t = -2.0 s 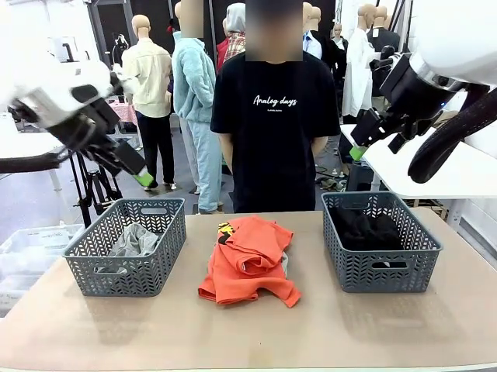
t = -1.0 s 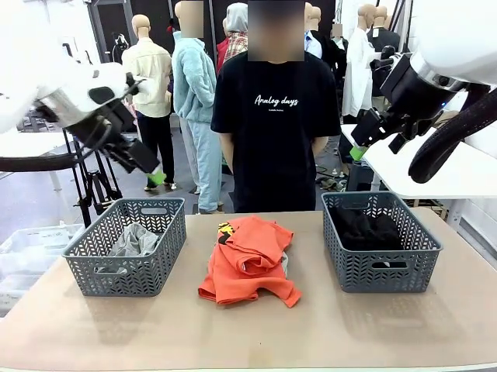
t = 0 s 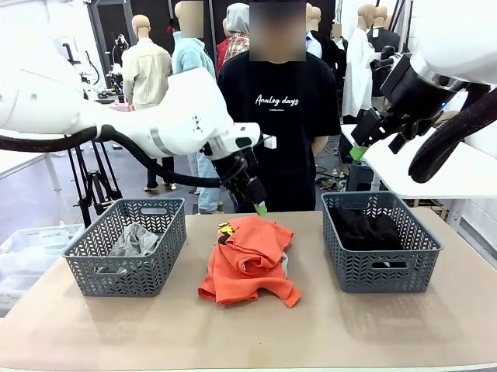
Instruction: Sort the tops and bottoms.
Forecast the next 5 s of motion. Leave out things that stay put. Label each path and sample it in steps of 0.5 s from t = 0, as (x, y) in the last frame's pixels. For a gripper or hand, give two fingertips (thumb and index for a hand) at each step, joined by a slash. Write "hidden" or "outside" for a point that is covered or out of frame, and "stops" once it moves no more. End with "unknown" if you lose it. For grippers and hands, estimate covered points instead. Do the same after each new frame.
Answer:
orange sweatshirt with cartoon print: (249, 260) (249, 260) (249, 261) (249, 261) (249, 263) (250, 263) (251, 258) (254, 236) (257, 214) (259, 206) (259, 210)
robot's left gripper: (261, 213)/(243, 202) (254, 234)/(234, 223) (250, 235)/(228, 229) (256, 245)/(234, 240) (254, 248)/(238, 244) (249, 247)/(243, 246) (247, 244)/(245, 244) (256, 190)/(254, 190) (264, 132)/(262, 131) (266, 123)/(264, 122) (266, 125)/(264, 124)

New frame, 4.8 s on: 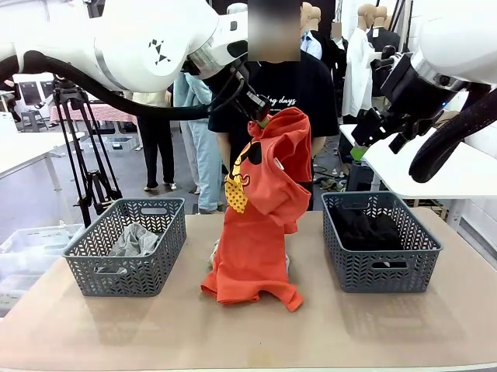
orange sweatshirt with cartoon print: (259, 210) (259, 210) (259, 210) (259, 210) (259, 210) (259, 210) (259, 210) (259, 210) (264, 190) (228, 157) (194, 156)
human hand: outside outside outside outside (153, 177)/(145, 184) (143, 177)/(135, 189) (141, 177)/(133, 190) (142, 175)/(135, 188) (144, 171)/(138, 185) (142, 166)/(136, 179) (140, 162)/(134, 175)
robot's left gripper: (266, 126)/(264, 125) (266, 125)/(264, 124) (266, 125)/(264, 124) (266, 125)/(264, 124) (266, 125)/(264, 124) (266, 125)/(264, 124) (266, 125)/(264, 124) (266, 125)/(264, 124) (266, 99)/(264, 98) (194, 46)/(192, 46) (169, 54)/(166, 54)

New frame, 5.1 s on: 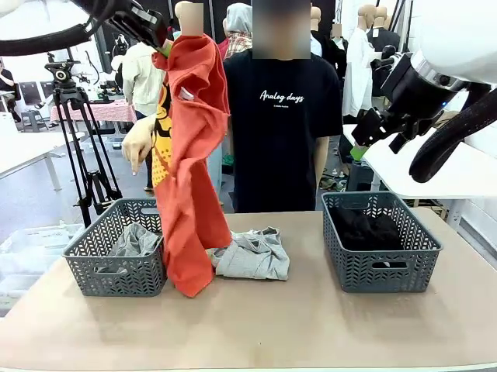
orange sweatshirt with cartoon print: (191, 160) (181, 144) (139, 122) (116, 126) (122, 164) (130, 184) (126, 189) (120, 216) (118, 230) stops
human hand: (140, 162)/(134, 174) (144, 164)/(137, 176) (156, 156)/(150, 166) (182, 167)/(175, 175) (217, 200)/(212, 204) outside outside outside outside outside outside
robot's left gripper: (172, 54)/(169, 53) (145, 35)/(143, 34) outside outside (106, 78)/(104, 79) (110, 103)/(107, 104) (103, 109)/(100, 110) (116, 168)/(114, 170) (117, 200)/(114, 201) (137, 198)/(135, 199) (137, 186)/(125, 193)

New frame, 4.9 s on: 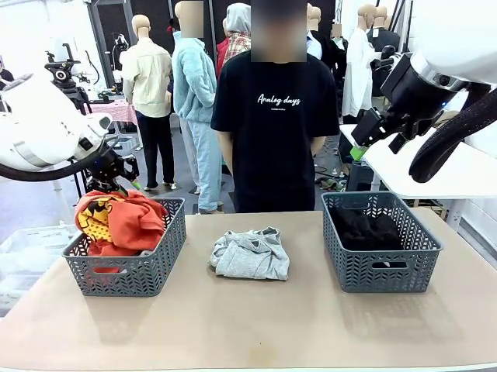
robot's left gripper: (137, 189)/(128, 195) (135, 176)/(111, 186) (135, 173)/(103, 184) (135, 174)/(103, 185) (135, 174)/(103, 185) (135, 169)/(102, 176) (125, 161)/(98, 155) (128, 172)/(110, 162) stops
robot's right gripper: (389, 151)/(353, 156) (389, 151)/(353, 156) (389, 151)/(353, 156) (389, 151)/(353, 156) (389, 151)/(353, 156) (389, 151)/(353, 156) (389, 151)/(353, 156) (389, 151)/(353, 156) (389, 151)/(353, 156) (380, 158)/(345, 166) (367, 156)/(335, 165)

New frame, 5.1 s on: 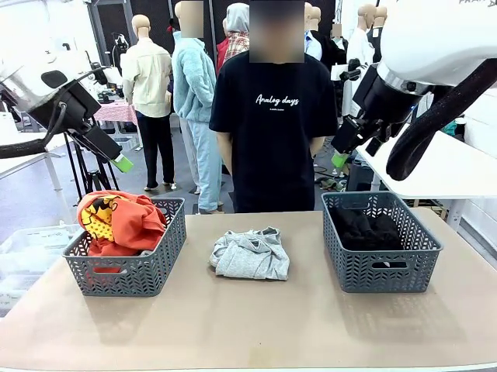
light grey garment: (250, 255) (250, 255) (250, 255) (250, 255) (250, 255) (250, 255) (250, 255) (250, 256) (249, 247) (246, 232) (244, 216)
robot's right gripper: (367, 154)/(335, 163) (363, 154)/(332, 162) (309, 163)/(284, 175) (283, 184)/(262, 197) (279, 187)/(258, 200) (264, 229)/(247, 241) (260, 236)/(244, 247) (260, 243)/(245, 254) (256, 250)/(247, 257) (253, 253)/(251, 255) (245, 223)/(244, 224)

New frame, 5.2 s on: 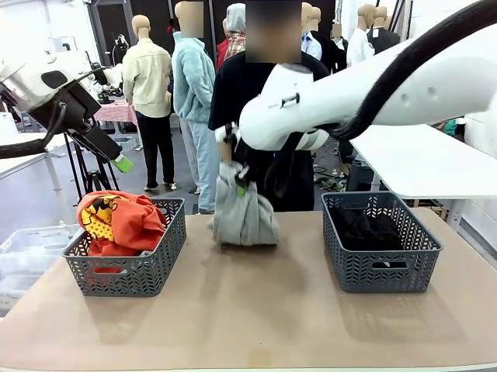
light grey garment: (243, 210) (246, 200) (250, 190) (252, 183) stops
human hand: outside outside outside outside outside (207, 209)/(201, 212) (156, 167)/(150, 174) (143, 150)/(137, 156) (143, 168)/(135, 183) (141, 166)/(133, 181) (142, 164)/(135, 177)
robot's left gripper: (127, 169)/(109, 160) (127, 169)/(109, 160) (127, 169)/(109, 160) (127, 169)/(109, 160) (127, 169)/(109, 160) (127, 169)/(109, 160) (127, 169)/(109, 160) (127, 169)/(109, 160) (127, 169)/(109, 160) (127, 169)/(109, 160) (82, 151)/(63, 136)
robot's right gripper: (241, 192)/(239, 193) (246, 146)/(244, 148) (253, 141)/(250, 144) stops

